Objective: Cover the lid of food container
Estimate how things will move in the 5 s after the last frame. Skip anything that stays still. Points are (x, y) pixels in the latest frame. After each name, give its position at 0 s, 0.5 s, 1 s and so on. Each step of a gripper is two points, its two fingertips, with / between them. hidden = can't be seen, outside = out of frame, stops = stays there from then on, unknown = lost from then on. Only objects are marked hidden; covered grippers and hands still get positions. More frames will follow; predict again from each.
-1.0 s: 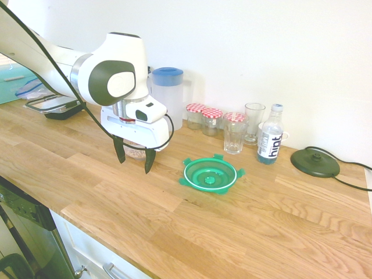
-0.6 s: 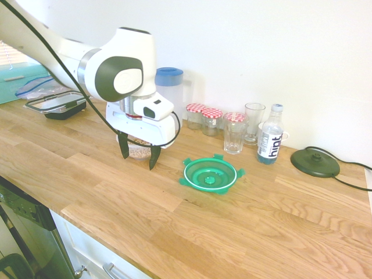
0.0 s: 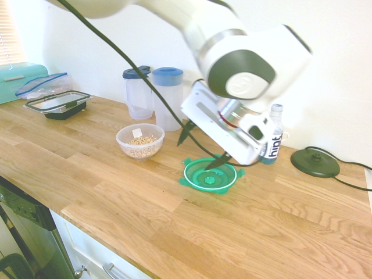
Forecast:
green plastic lid: (210, 175) (210, 175) (210, 175) (210, 175) (209, 175) (209, 172) (210, 160) (211, 148) (207, 135) (196, 120) (180, 111)
gripper: (205, 169)/(182, 148) (243, 188)/(223, 163) (232, 190)/(215, 167) (230, 188)/(214, 166) (225, 189)/(213, 172) (219, 189)/(214, 181) (216, 187)/(215, 186) (231, 159)/(231, 159) (218, 134)/(218, 134) (208, 105)/(208, 105) (184, 95)/(184, 95)

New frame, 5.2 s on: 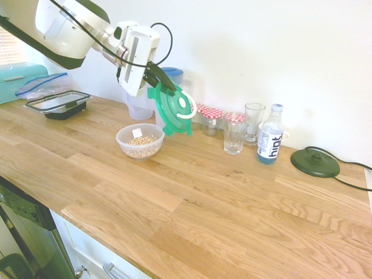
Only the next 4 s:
green plastic lid: (173, 109) (149, 106) (139, 115) (140, 119) (138, 121) (137, 121) (136, 120) (135, 123) (134, 129)
gripper: (169, 88)/(169, 88) (143, 89)/(143, 89) (134, 99)/(134, 99) (135, 102)/(135, 102) (132, 106)/(132, 106) (132, 105)/(132, 105) (132, 104)/(132, 104) (130, 108)/(130, 110) (121, 112)/(119, 123)

